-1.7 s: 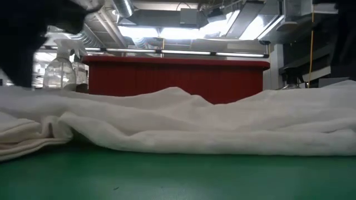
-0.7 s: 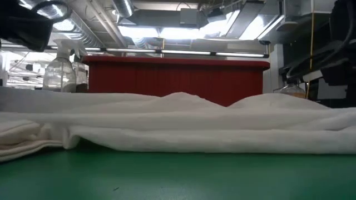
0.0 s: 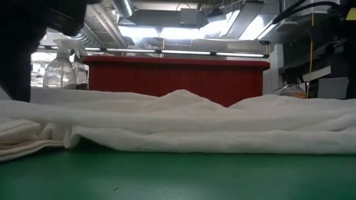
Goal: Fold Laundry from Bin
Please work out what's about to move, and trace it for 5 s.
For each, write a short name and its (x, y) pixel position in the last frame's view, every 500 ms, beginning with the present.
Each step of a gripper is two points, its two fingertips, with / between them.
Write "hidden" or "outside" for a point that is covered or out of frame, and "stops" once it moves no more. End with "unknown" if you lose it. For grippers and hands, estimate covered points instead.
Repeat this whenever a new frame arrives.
robot's left gripper: (22, 105)/(22, 105) (55, 106)/(59, 102) (38, 69)/(40, 68) (37, 96)/(38, 96) (36, 108)/(36, 108) (28, 104)/(28, 104) (28, 102)/(28, 103) (17, 76)/(19, 76) outside outside outside
robot's right gripper: outside outside outside outside/(353, 104) outside outside outside outside outside outside (353, 81)/(346, 81)

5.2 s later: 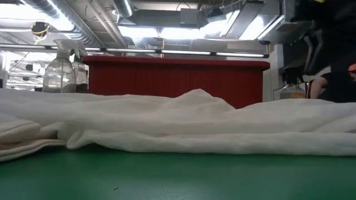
white cloth: (188, 122) (188, 122) (188, 122) (188, 122) (188, 122) (188, 122) (189, 121) (194, 116) (203, 110) (207, 110) (201, 116)
robot's left gripper: outside outside outside (5, 35)/(4, 25) (6, 35)/(4, 25) (6, 35)/(4, 25) (8, 35)/(6, 25) (29, 33)/(29, 23) (33, 32)/(33, 23) (52, 37)/(55, 28) (99, 31)/(102, 21)
robot's right gripper: (313, 71)/(310, 71) (286, 75)/(289, 78) (261, 97)/(270, 101) (256, 111)/(265, 115) (249, 128)/(257, 131) (252, 132)/(253, 132) (237, 108)/(237, 108) (237, 68)/(237, 68) (293, 35)/(293, 35) (329, 30)/(329, 30) (352, 65)/(352, 65)

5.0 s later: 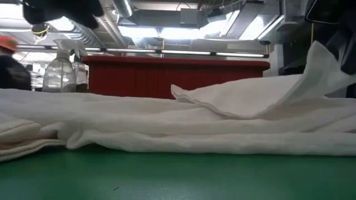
robot's left gripper: (99, 31)/(102, 21) (142, 75)/(149, 70) (161, 87)/(168, 83) (178, 83)/(185, 77) (186, 93)/(194, 87) (186, 93)/(194, 88) (186, 93)/(194, 88) (186, 95)/(194, 90) (176, 104)/(184, 99) (177, 82)/(184, 76) (151, 60)/(156, 49)
robot's right gripper: (352, 65)/(352, 65) outside outside (345, 26)/(325, 48) (329, 77)/(315, 80) (318, 81)/(304, 77) (305, 103)/(295, 99) (313, 106)/(312, 106) outside outside outside

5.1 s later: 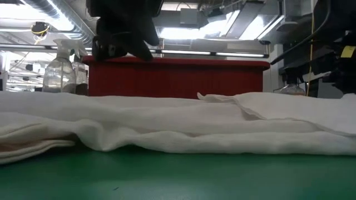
white cloth: (200, 122) (201, 123) (201, 123) (200, 123) (200, 123) (199, 123) (199, 123) (190, 121) (182, 115) (190, 103) (232, 81)
robot's left gripper: (149, 60)/(154, 46) (57, 61)/(39, 23) outside outside outside outside outside outside (44, 61)/(44, 61) (171, 30)/(171, 30) outside
robot's right gripper: outside outside outside outside outside outside/(343, 71) outside/(339, 69) outside/(339, 69) outside/(337, 69) outside/(337, 69) (352, 11)/(332, 31)

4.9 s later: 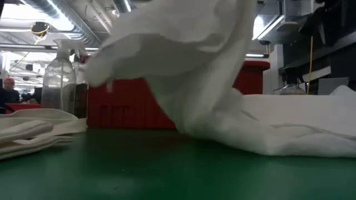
white cloth: (224, 81) (264, 78) (296, 87) (307, 96) (306, 103) (306, 103) (306, 102) (306, 102) (307, 108) (307, 113) (313, 118)
robot's left gripper: outside outside outside outside outside outside outside outside (234, 26)/(239, 19) (265, 69)/(267, 68) (306, 133)/(306, 133)
robot's right gripper: (355, 20)/(335, 39) outside/(327, 13) outside/(328, 14) outside/(328, 14) outside/(328, 14) outside/(338, 22) outside/(337, 21) outside/(296, 1) (296, 30)/(276, 55) outside/(348, 89) outside

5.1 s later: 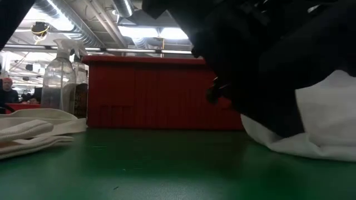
white cloth: (315, 119) (301, 115) (289, 113) (279, 111) (279, 112) (276, 117) stops
robot's left gripper: (300, 143)/(300, 143) (235, 157)/(235, 157) (229, 96)/(229, 96) (269, 39)/(282, 33) (257, 58)/(273, 53) (257, 69)/(270, 62) (234, 80)/(244, 72) (235, 80)/(245, 72) (235, 80)/(244, 73) (233, 81)/(238, 77) (230, 84)/(230, 84)
robot's right gripper: outside outside outside outside outside outside/(352, 45) (349, 53)/(331, 58) outside/(355, 82) outside outside outside

